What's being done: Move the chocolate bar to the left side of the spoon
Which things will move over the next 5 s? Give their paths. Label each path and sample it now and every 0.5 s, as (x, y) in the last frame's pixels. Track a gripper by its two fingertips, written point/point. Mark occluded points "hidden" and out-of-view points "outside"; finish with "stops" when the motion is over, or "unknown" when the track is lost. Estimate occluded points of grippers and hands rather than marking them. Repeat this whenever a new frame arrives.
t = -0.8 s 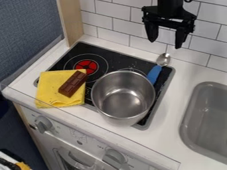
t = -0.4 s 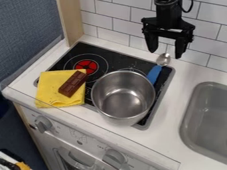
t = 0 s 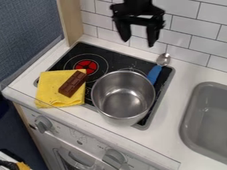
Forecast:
brown chocolate bar: (73, 84) (73, 84) (73, 84) (73, 84) (73, 84) (74, 80) (83, 60) (101, 54) (124, 58) (132, 63) (132, 64)
black robot gripper: (126, 41)/(150, 46) (102, 54)/(126, 60) (79, 67)/(102, 73) (56, 80)/(78, 87) (57, 85)/(75, 92) (64, 84)/(79, 90) (73, 65)/(88, 69) (91, 59)/(107, 62) (116, 62)/(131, 65) (123, 64)/(140, 69) (121, 64)/(143, 70)

